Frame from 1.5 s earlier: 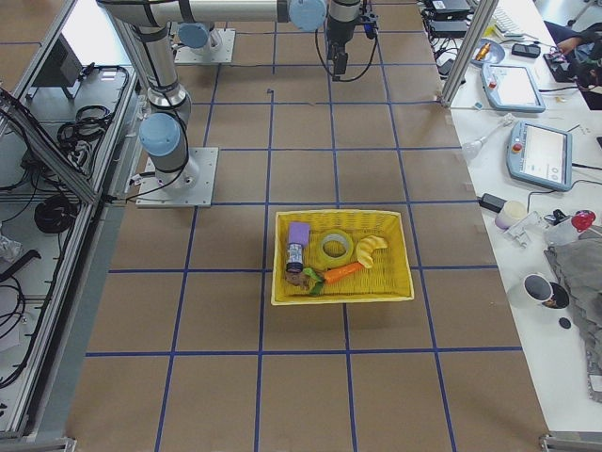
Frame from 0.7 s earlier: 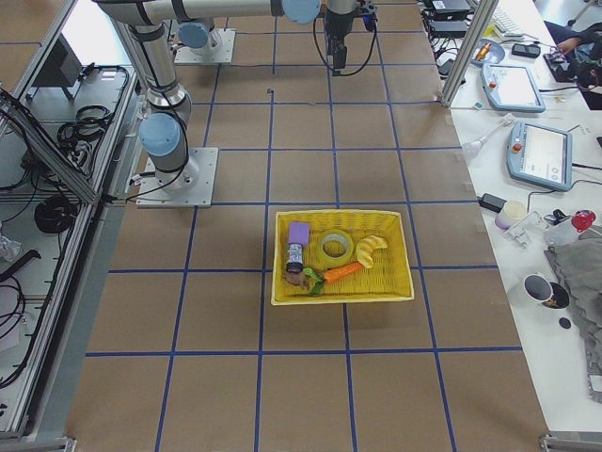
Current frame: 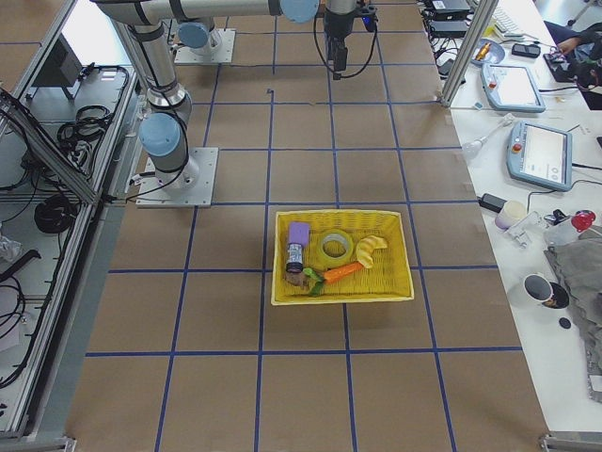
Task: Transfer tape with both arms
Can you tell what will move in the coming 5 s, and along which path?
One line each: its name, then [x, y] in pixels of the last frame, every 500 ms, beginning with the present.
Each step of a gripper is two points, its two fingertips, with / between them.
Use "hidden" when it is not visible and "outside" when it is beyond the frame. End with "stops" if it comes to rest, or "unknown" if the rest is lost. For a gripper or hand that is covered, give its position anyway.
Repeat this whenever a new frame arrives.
yellow tape roll: [335, 248] [335, 248] [335, 248] [335, 248] [335, 248] [335, 248] [335, 248] [335, 249] [335, 251] [336, 253] [346, 203]
robot's right gripper: [332, 61]/[337, 79] [333, 63]/[338, 81] [334, 67]/[338, 85] [346, 113]/[348, 137] [359, 189]/[361, 214] [348, 213]/[349, 237] [338, 223]/[337, 246] [332, 225]/[329, 247] [329, 231]/[327, 245] [336, 235]/[335, 241] [361, 201]/[361, 206]

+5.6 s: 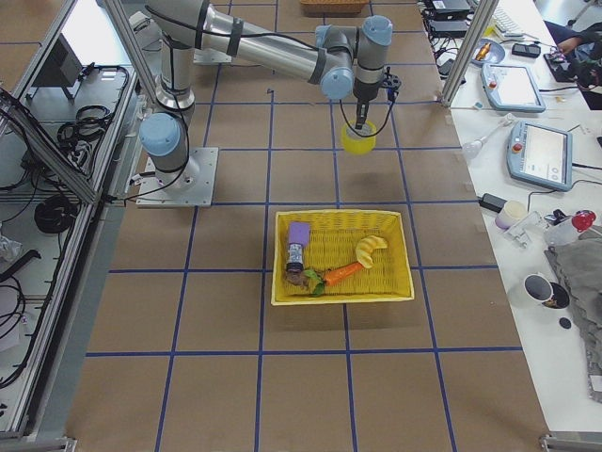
yellow tape roll: [358, 137] [351, 124] [343, 111] [335, 97] [335, 97] [335, 97] [335, 97] [335, 97] [335, 97] [336, 96] [340, 88]
robot's left gripper: outside outside outside outside outside [328, 28]/[330, 40] [333, 65]/[332, 76] [342, 69]/[342, 81] [342, 75]/[342, 88] [338, 80]/[338, 92] [340, 83]/[340, 86]
robot's right gripper: [359, 125]/[358, 129] [349, 91]/[348, 95] [340, 82]/[339, 86] [340, 79]/[337, 87] [355, 72]/[352, 89] [367, 100]/[370, 120] [364, 119]/[372, 140] [359, 111]/[364, 131] [345, 82]/[352, 100] [329, 74]/[337, 92] [326, 72]/[333, 90]

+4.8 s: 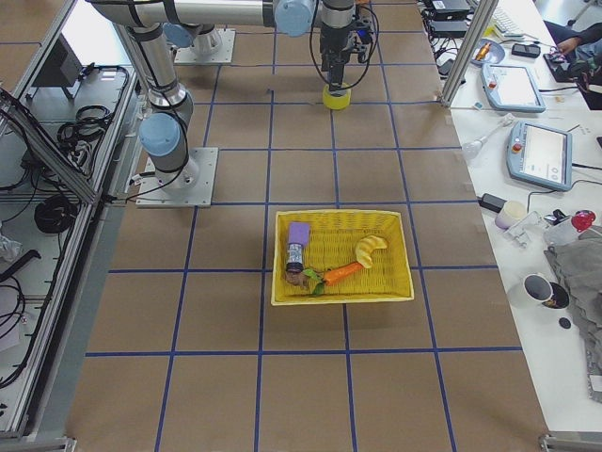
yellow tape roll: [337, 96] [345, 75] [353, 22] hidden hidden hidden hidden hidden hidden hidden hidden
robot's left gripper: [339, 84]/[338, 90] [344, 68]/[344, 71] [352, 18]/[352, 20] outside outside outside outside outside outside outside outside

